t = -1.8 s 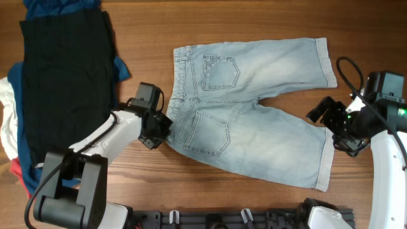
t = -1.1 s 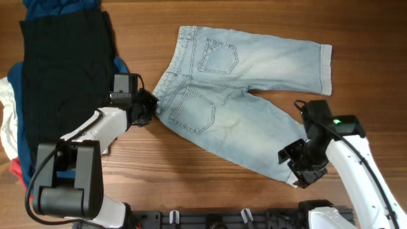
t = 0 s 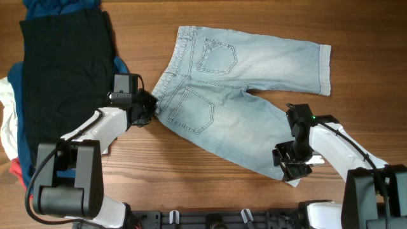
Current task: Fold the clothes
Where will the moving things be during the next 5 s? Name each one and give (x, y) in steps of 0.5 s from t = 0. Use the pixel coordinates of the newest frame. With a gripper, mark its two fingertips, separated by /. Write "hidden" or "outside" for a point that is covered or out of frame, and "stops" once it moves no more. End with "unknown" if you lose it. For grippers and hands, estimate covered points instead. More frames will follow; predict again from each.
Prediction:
light blue denim shorts: (242, 97) (242, 97) (240, 94) (234, 89) (213, 75) (214, 84) (215, 101) (210, 105) (205, 108) (201, 109) (204, 100)
robot's left gripper: (154, 106)/(154, 106) (153, 106)/(153, 105) (151, 100)/(151, 100) (151, 99)/(151, 98) (130, 85)/(130, 85) (127, 107)/(127, 106) (126, 115)/(127, 115) (136, 103)/(136, 103) (132, 128)/(132, 128) (140, 176)/(140, 174) (137, 158)/(137, 156)
robot's right gripper: (276, 167)/(283, 181) (275, 166)/(283, 186) (276, 167)/(282, 181) (276, 168)/(276, 168) (299, 102)/(299, 102) (307, 109)/(307, 109) (312, 98)/(312, 98) (282, 65)/(282, 65) (288, 66)/(288, 66) (288, 75)/(288, 75) (281, 74)/(281, 74)

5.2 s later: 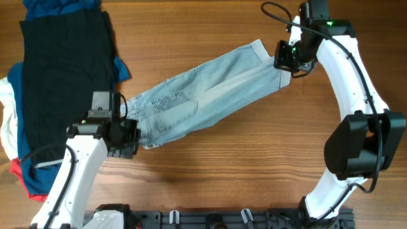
robot's left gripper: (137, 144)/(138, 140) (122, 131)/(126, 100) (118, 101)/(118, 101) (165, 119)/(165, 119) (167, 120)/(167, 120) (146, 109)/(146, 109) (146, 109)/(147, 109) (140, 107)/(140, 107) (159, 107)/(159, 107) (177, 134)/(177, 134) (159, 116)/(159, 116)
robot's right gripper: (278, 65)/(278, 65) (247, 48)/(273, 50) (250, 75)/(250, 75) (244, 79)/(244, 79) (243, 81)/(243, 81) (228, 99)/(228, 99) (223, 97)/(223, 97) (210, 61)/(210, 60) (220, 69)/(233, 69) (224, 66)/(238, 66) (224, 65)/(239, 66)

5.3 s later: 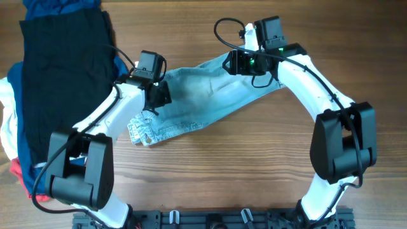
light blue denim shorts: (202, 95) (202, 94) (206, 93) (238, 93) (239, 94) (239, 94) (239, 96) (226, 93) (214, 90) (216, 88) (241, 88)
robot's left gripper: (159, 100)/(160, 100) (155, 95)/(156, 95) (146, 105)/(163, 99) (140, 106)/(168, 97) (148, 101)/(175, 96) (161, 103)/(179, 102) (170, 108)/(171, 107) (141, 111)/(142, 110) (130, 87)/(132, 87) (186, 78)/(188, 78) (249, 75)/(250, 75)
robot's right gripper: (223, 65)/(238, 66) (228, 60)/(229, 60) (239, 62)/(248, 62) (272, 68)/(287, 73) (282, 56)/(303, 61) (283, 63)/(304, 68) (286, 64)/(301, 68) (276, 70)/(276, 70) (268, 86)/(268, 86) (266, 86)/(266, 86) (265, 86)/(265, 86)

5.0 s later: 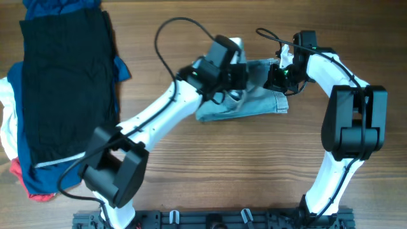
light blue denim shorts: (241, 88) (244, 88) (251, 87) (251, 87) (251, 87) (254, 87) (262, 83) (294, 62) (323, 45) (338, 45) (347, 45)
robot's left gripper: (249, 75)/(250, 75) (266, 85)/(268, 85) (262, 72)/(290, 75) (212, 60)/(242, 59) (179, 70)/(208, 65) (177, 69)/(207, 66) stops
robot's right gripper: (265, 86)/(265, 86) (263, 85)/(263, 85) (308, 46)/(310, 46) (282, 58)/(294, 61) (267, 87)/(287, 92) (281, 84)/(305, 91) (278, 93)/(295, 98) (276, 74)/(277, 75) (350, 65)/(350, 68) (355, 70)/(354, 73) (350, 68)/(351, 96)

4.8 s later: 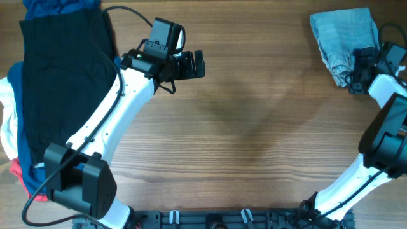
robot's left gripper: (174, 69)/(204, 65) (174, 69)/(204, 65) (174, 69)/(204, 65) (174, 69)/(204, 65) (174, 69)/(204, 65) (174, 69)/(204, 65) (174, 69)/(204, 65) (174, 69)/(204, 65) (153, 43)/(186, 45) (100, 68)/(136, 67) (99, 114)/(132, 113)
robot's right gripper: (356, 55)/(353, 82) (370, 48)/(381, 79) (337, 75)/(340, 108) (317, 68)/(343, 76) (281, 109)/(312, 98) (275, 126)/(306, 114) (284, 121)/(318, 114) stops

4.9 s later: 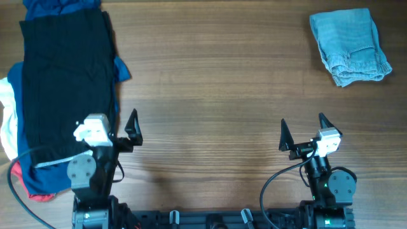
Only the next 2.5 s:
robot's left gripper: (100, 110)/(133, 110) (93, 116)/(128, 115) (93, 118)/(128, 117) (97, 123)/(130, 120) stops

